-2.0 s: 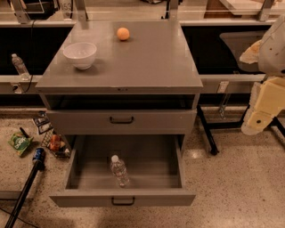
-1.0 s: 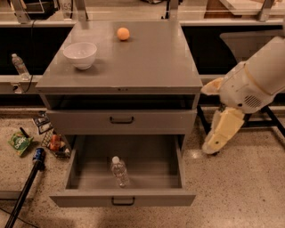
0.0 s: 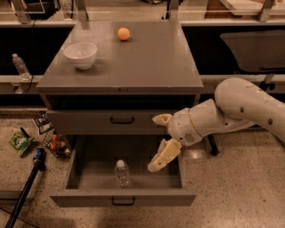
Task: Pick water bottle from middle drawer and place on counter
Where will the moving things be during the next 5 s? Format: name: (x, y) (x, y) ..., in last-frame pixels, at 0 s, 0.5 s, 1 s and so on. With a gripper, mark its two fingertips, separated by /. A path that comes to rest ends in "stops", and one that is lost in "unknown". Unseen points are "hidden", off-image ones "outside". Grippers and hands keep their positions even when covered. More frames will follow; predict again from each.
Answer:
clear plastic water bottle: (122, 174) (121, 172) (120, 172) (120, 172) (121, 172) (121, 173) (122, 173) (121, 173) (121, 172) (123, 168) (130, 159)
robot gripper: (151, 169)/(153, 119) (145, 170)/(149, 122) (134, 175)/(142, 131) (126, 180)/(136, 139) (122, 182)/(133, 142) (120, 182)/(131, 143) (116, 183)/(128, 146) (114, 181)/(124, 150) (112, 174)/(117, 156) (114, 169)/(120, 154) (122, 158)/(130, 144)

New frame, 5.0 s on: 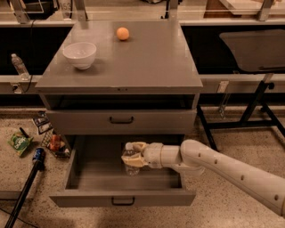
clear plastic water bottle: (130, 159) (140, 146) (147, 133) (147, 131) (153, 119) (162, 103) (171, 87) (169, 69) (168, 34) (159, 17) (146, 25)
robot gripper: (122, 158)/(130, 144) (131, 143)/(139, 130) (139, 128)/(149, 116) (140, 125)/(150, 114) (146, 114)/(158, 102) (156, 97)/(169, 85) (166, 81)/(180, 68) (162, 61)/(178, 50) (161, 25)/(175, 13) (151, 6)/(163, 0) (137, 15)/(148, 6)

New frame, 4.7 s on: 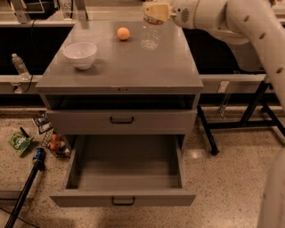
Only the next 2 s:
clear plastic water bottle: (153, 19) (142, 28) (138, 34) (137, 37) (135, 38)
robot gripper: (144, 8)/(156, 0) (133, 18)/(144, 10) (128, 23)/(139, 16) (126, 27)/(138, 19) (121, 30)/(140, 20)

